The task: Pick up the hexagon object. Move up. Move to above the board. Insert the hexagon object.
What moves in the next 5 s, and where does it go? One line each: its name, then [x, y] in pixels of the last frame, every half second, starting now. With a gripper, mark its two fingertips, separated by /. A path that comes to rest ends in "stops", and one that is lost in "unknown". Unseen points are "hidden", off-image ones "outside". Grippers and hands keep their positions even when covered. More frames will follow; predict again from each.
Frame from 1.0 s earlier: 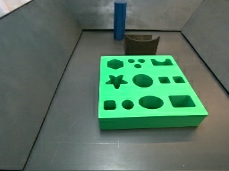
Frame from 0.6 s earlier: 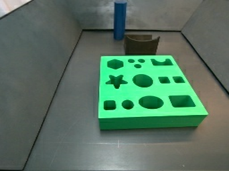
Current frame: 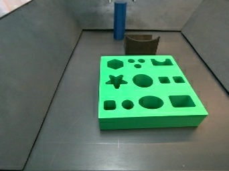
blue hexagonal peg: [120, 20] [119, 20] [118, 20] [118, 21] [118, 20] [117, 10] [111, 2] hidden hidden [101, 0] [103, 0]
gripper: [133, 2]/[112, 3] [129, 5]/[111, 8] [125, 10]/[115, 12] [124, 10]/[116, 11] [123, 10]/[115, 11] outside outside outside outside outside outside

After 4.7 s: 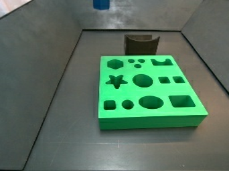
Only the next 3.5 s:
blue hexagonal peg: [101, 0] [104, 0] [107, 2] [111, 4] [115, 7] [115, 17] [114, 30] [117, 37]
gripper: outside outside outside outside outside outside [124, 16]/[108, 16] [127, 24]/[112, 23]

